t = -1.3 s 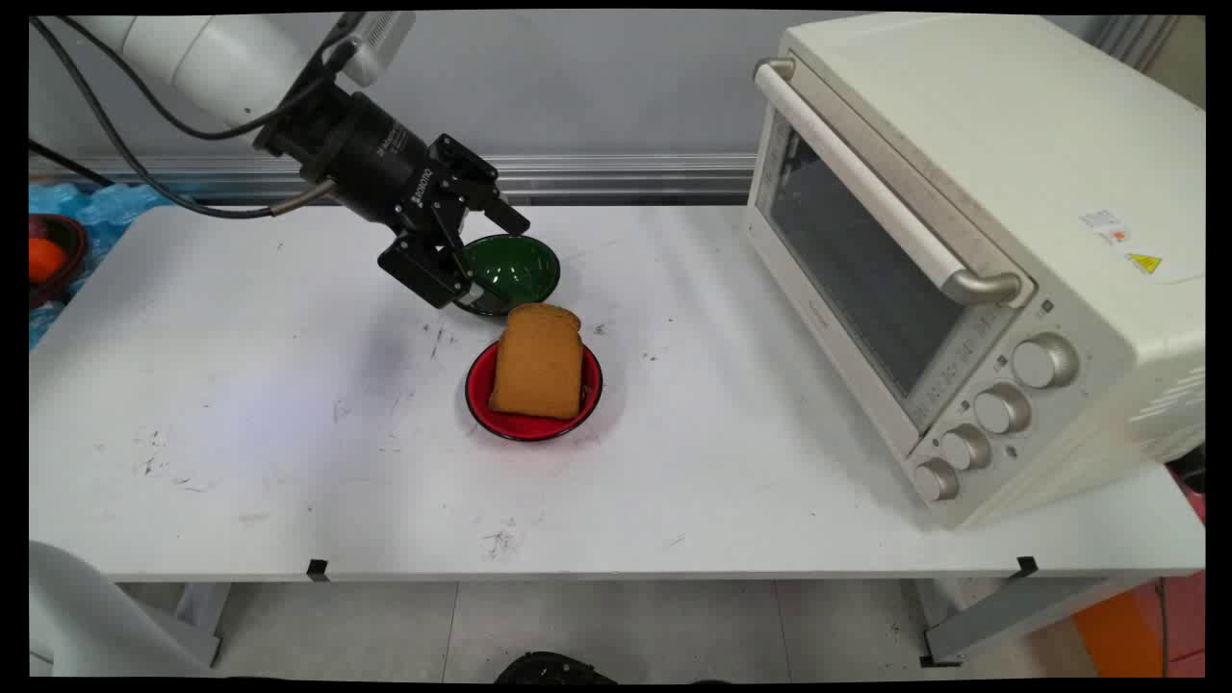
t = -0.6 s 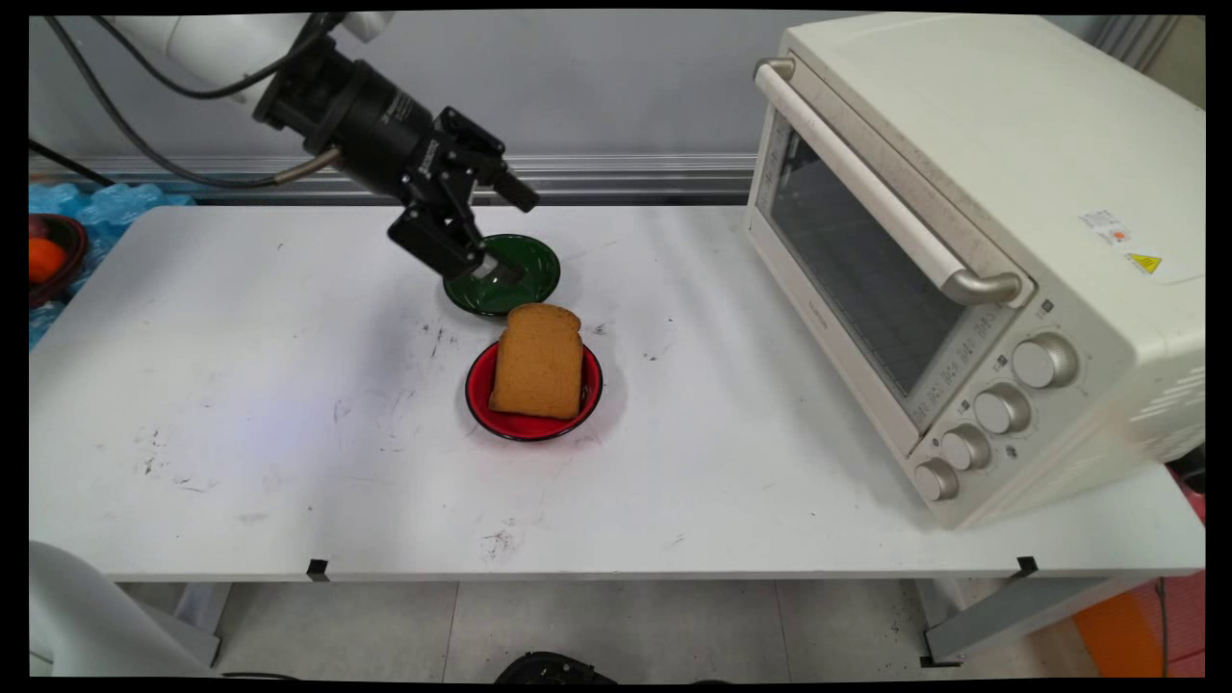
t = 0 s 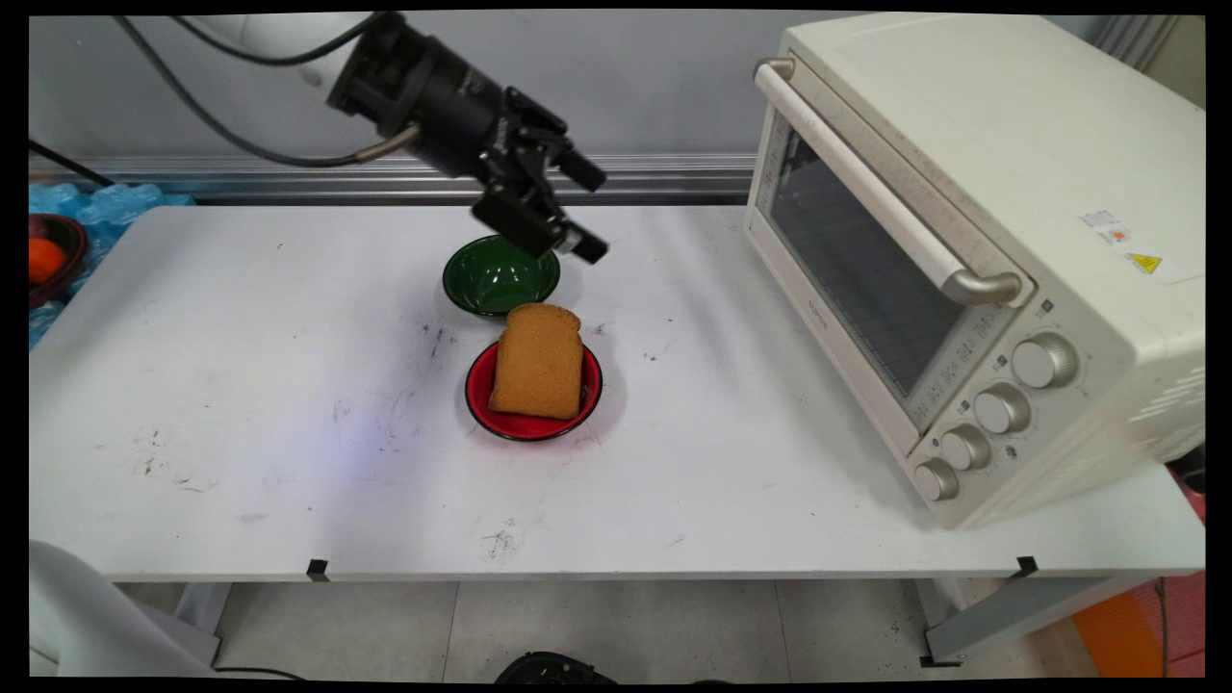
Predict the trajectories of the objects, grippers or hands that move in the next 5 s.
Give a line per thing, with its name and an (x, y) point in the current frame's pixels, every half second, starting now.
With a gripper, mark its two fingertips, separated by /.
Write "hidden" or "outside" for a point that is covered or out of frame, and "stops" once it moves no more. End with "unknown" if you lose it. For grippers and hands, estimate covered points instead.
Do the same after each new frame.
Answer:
black robot gripper: (603, 254)/(601, 183) (679, 200)/(658, 137) (743, 154)/(708, 99) (789, 130)/(752, 80) (828, 123)/(801, 79) (861, 121)/(848, 88) (862, 116)/(869, 85) (860, 129)/(876, 100) (859, 143)/(877, 116) (848, 155)/(865, 130) (827, 168)/(844, 145)

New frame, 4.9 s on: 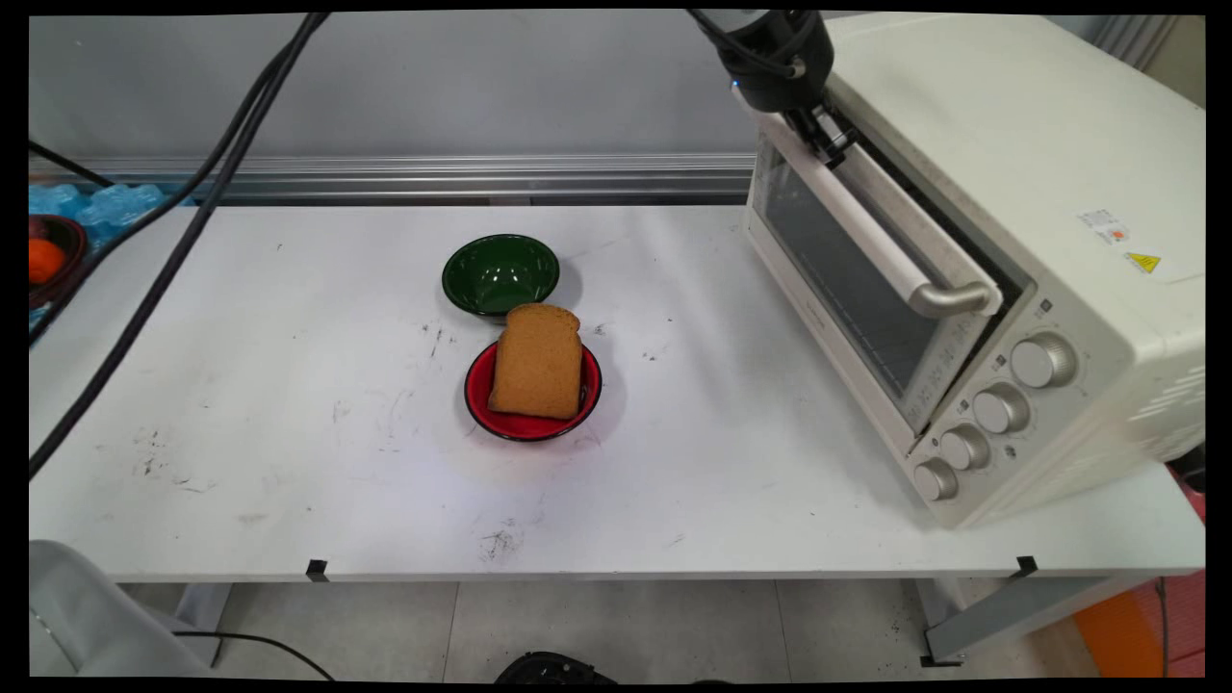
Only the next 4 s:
toaster oven door: (851, 244) (836, 251) (822, 259) (812, 265) (798, 273) (780, 286) (762, 298) (748, 312) (733, 325)
black robot gripper: (835, 164)/(853, 141) (804, 183)/(821, 160) (776, 205)/(793, 184) (761, 222)/(776, 204) (741, 238)/(755, 225) (711, 262)/(729, 250) (681, 287)/(703, 275) (654, 300)/(679, 289) (618, 310)/(647, 302)

